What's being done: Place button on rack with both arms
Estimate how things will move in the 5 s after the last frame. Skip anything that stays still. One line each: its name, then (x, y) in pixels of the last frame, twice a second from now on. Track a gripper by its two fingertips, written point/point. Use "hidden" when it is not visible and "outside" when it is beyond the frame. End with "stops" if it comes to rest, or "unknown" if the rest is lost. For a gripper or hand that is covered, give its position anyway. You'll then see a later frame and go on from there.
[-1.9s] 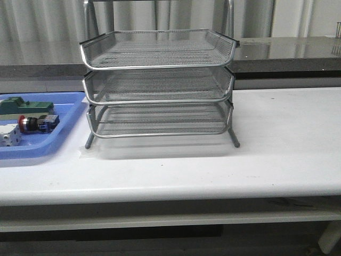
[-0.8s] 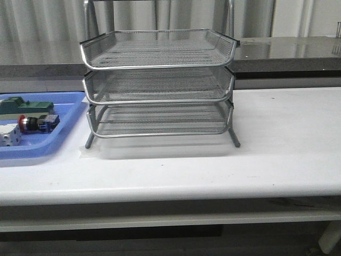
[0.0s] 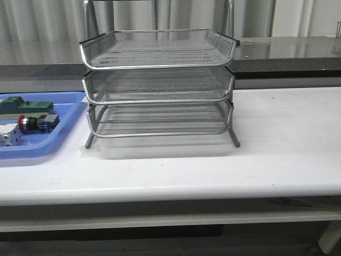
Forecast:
silver mesh rack tray: (158, 84) (158, 84) (158, 84) (158, 84) (158, 84) (158, 84) (158, 83) (157, 84) (157, 91) (157, 101) (158, 105)
robot's right gripper: outside outside (334, 57)/outside (286, 68)/(308, 89) (232, 77)/(245, 97) (205, 88)/(215, 107) (205, 94)/(211, 104) (205, 94)/(210, 104) (209, 111)/(214, 121) (220, 134)/(227, 145) (226, 136)/(233, 148)

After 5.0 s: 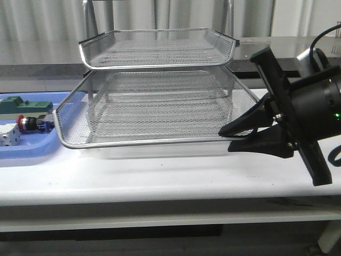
robot's right gripper: (226, 136)/(233, 148) (224, 138)/(239, 161) (222, 135)/(238, 158) (219, 130)/(234, 154) (239, 120)/(258, 141) (315, 87)/(337, 105) outside outside outside stops

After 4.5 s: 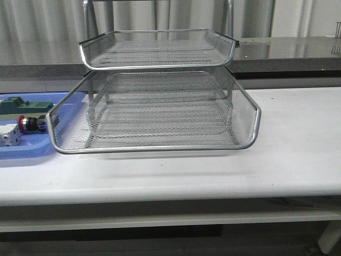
robot's left gripper: outside outside outside outside outside outside outside (6, 29)/(24, 50) (36, 69)/(48, 88) (40, 91)/(50, 109) (40, 109)/(48, 129)

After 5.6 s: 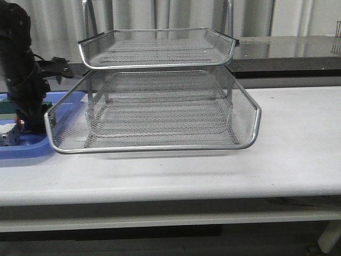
red push button switch: (36, 124) (31, 98) (23, 10) hidden hidden (148, 64) (150, 94) (148, 105) (145, 105) stops
robot's left gripper: (42, 118)/(46, 127) (33, 93)/(39, 100) (19, 3)/(30, 8) outside outside (154, 53)/(163, 58) (157, 79)/(167, 86) (156, 79)/(167, 87) (142, 36)/(157, 41) outside outside

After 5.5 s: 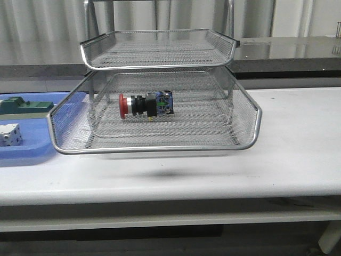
red push button switch: (145, 105) (145, 105) (145, 105) (145, 105) (145, 105) (145, 105) (145, 105) (149, 97) (151, 82) (151, 79) (151, 78)
silver mesh rack tray: (155, 109) (155, 109) (155, 109) (155, 109) (155, 109) (155, 109) (155, 109) (157, 102) (158, 87) (158, 84) (158, 84)
robot's right gripper: outside outside outside outside outside (281, 126)/(281, 126) (215, 187)/(215, 187) (183, 163)/(183, 163) (163, 127)/(163, 127) (167, 115)/(167, 115) (190, 94)/(190, 94)

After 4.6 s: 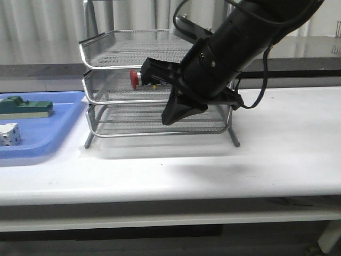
robot's right gripper: (166, 118)/(166, 118) (206, 85)/(206, 85) (332, 21)/(332, 21) outside outside outside outside outside stops

